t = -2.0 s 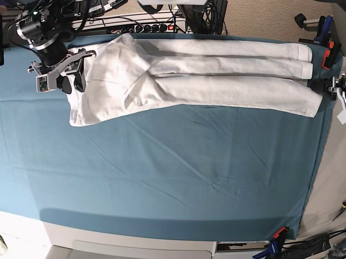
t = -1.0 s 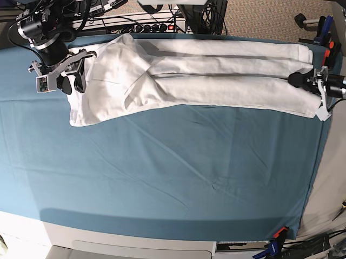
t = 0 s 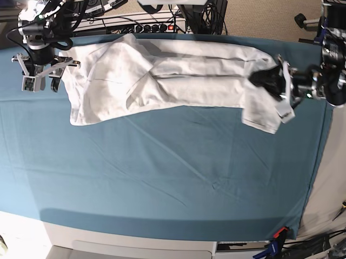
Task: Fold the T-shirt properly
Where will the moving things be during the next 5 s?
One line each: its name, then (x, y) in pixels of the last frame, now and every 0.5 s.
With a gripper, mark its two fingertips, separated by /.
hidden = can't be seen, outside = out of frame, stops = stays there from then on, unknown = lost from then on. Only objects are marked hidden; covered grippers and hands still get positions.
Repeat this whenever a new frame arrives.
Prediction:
white T-shirt: (165, 79) (154, 80) (142, 78) stops
robot's left gripper: (253, 84)/(252, 82) (218, 87)/(217, 85) (172, 73)/(171, 70) (173, 80)/(166, 67) (167, 81)/(162, 68) (220, 83)/(219, 83) (194, 69)/(193, 68) (153, 56)/(153, 55) (195, 63)/(194, 63) (155, 41)/(155, 40) (150, 54)/(150, 53)
robot's right gripper: (60, 84)/(48, 82) (61, 83)/(51, 81) (61, 87)/(51, 85) (61, 87)/(51, 85) (63, 88)/(53, 86) (63, 88)/(53, 86) (64, 89)/(54, 87) (64, 90)/(54, 88) (61, 91)/(51, 89) stops

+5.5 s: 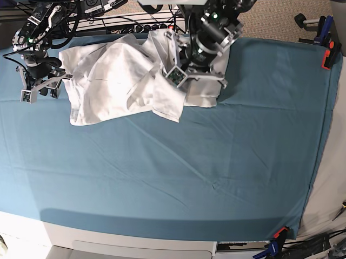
white T-shirt: (142, 76) (141, 75) (141, 75) (141, 74) (141, 74) (142, 74) (142, 74) (142, 74) (143, 74) (153, 73) (169, 72)
robot's left gripper: (179, 82)/(179, 81) (175, 91)/(175, 91) (136, 73)/(135, 72) (142, 73)/(136, 62) (144, 75)/(136, 62) (144, 75)/(136, 62) (144, 75)/(136, 62) (145, 76)/(137, 63) (146, 79)/(138, 66) (168, 87)/(159, 75) (197, 92)/(188, 80)
robot's right gripper: (61, 91)/(51, 89) (61, 91)/(51, 89) (61, 91)/(51, 89) (50, 95)/(39, 92) (67, 86)/(61, 83) (87, 87)/(81, 85) (89, 91)/(84, 90) (89, 91)/(85, 90) (87, 91)/(87, 90) (106, 93)/(105, 93) (145, 71)/(144, 72)

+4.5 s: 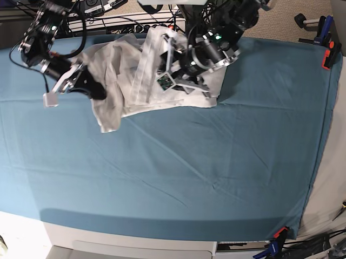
white T-shirt: (153, 73) (169, 72) (180, 70) (185, 72) (187, 71) (185, 70) (184, 69) stops
robot's left gripper: (168, 87)/(159, 75) (197, 92)/(188, 80) (244, 107)/(233, 96) (255, 111)/(243, 101) (263, 116)/(251, 106) (268, 118)/(256, 109) (273, 120)/(260, 112) (234, 101)/(234, 100) (163, 34)/(163, 33) (165, 38)/(164, 38) (192, 65)/(192, 65)
robot's right gripper: (106, 93)/(105, 93) (145, 71)/(144, 72) (192, 68)/(191, 69) (209, 81)/(207, 83) (225, 76)/(223, 78) (239, 66)/(230, 76) (247, 67)/(240, 79) (153, 120)/(148, 122) (105, 123)/(105, 123) (119, 119)/(119, 119) (114, 117)/(114, 117)

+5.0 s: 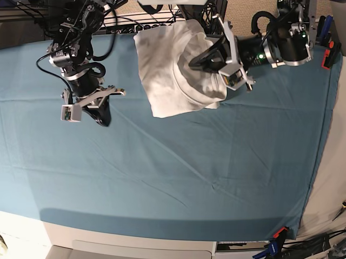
robot's left gripper: (192, 65)/(192, 65) (155, 41)/(155, 41) (150, 38)/(150, 38) (165, 52)/(165, 51) (160, 50)/(160, 49) (164, 55)/(164, 55) (168, 66)/(168, 66) (190, 84)/(189, 84) (197, 89)/(197, 88) (223, 106)/(222, 106) (224, 117)/(224, 117)
robot's right gripper: (114, 117)/(114, 117) (128, 120)/(127, 120) (172, 109)/(172, 109) (172, 109)/(172, 109) (172, 109)/(172, 109) (170, 112)/(169, 112) (170, 112)/(169, 112) (167, 113)/(166, 113) (165, 116)/(165, 116) (163, 115)/(163, 115) (162, 114)/(162, 115)

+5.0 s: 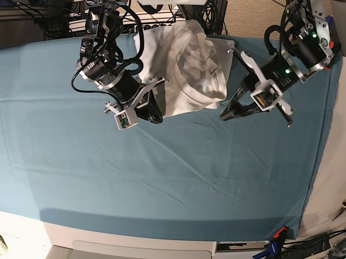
robot's left gripper: (224, 117)/(224, 117) (232, 139)/(232, 138) (232, 126)/(231, 126) (222, 113)/(222, 113) (244, 118)/(244, 118) (209, 84)/(209, 83) (233, 75)/(226, 68) (246, 54)/(235, 45) (244, 53)/(233, 48) (234, 52)/(226, 46) (231, 54)/(230, 53)
robot's right gripper: (162, 114)/(162, 115) (160, 114)/(160, 114) (143, 115)/(142, 115) (126, 119)/(125, 119) (127, 119)/(127, 119) (145, 109)/(145, 109) (133, 109)/(132, 109) (147, 115)/(137, 116) (163, 114)/(154, 115) (167, 112)/(161, 113) (159, 112)/(158, 112)

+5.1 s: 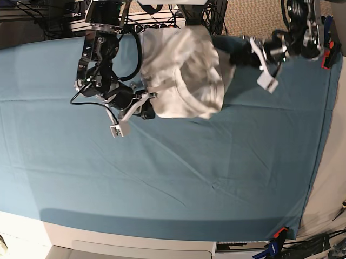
white T-shirt: (184, 73) (187, 76) (191, 80) (201, 86) (210, 89) stops
robot's left gripper: (233, 64)/(232, 63) (212, 86)/(211, 85) (218, 121)/(216, 120) (219, 132)/(217, 131) (217, 137)/(212, 133) (239, 158)/(229, 149) (269, 124)/(269, 124) (261, 97)/(260, 97) (251, 85)/(251, 85) (236, 79)/(236, 78) (242, 91)/(241, 90)
robot's right gripper: (156, 110)/(156, 110) (153, 90)/(153, 90) (150, 67)/(150, 67) (168, 69)/(168, 69) (182, 64)/(181, 65) (153, 87)/(147, 89) (208, 91)/(208, 91) (216, 89)/(216, 89) (183, 103)/(183, 103) (162, 97)/(162, 97) (146, 107)/(146, 107)

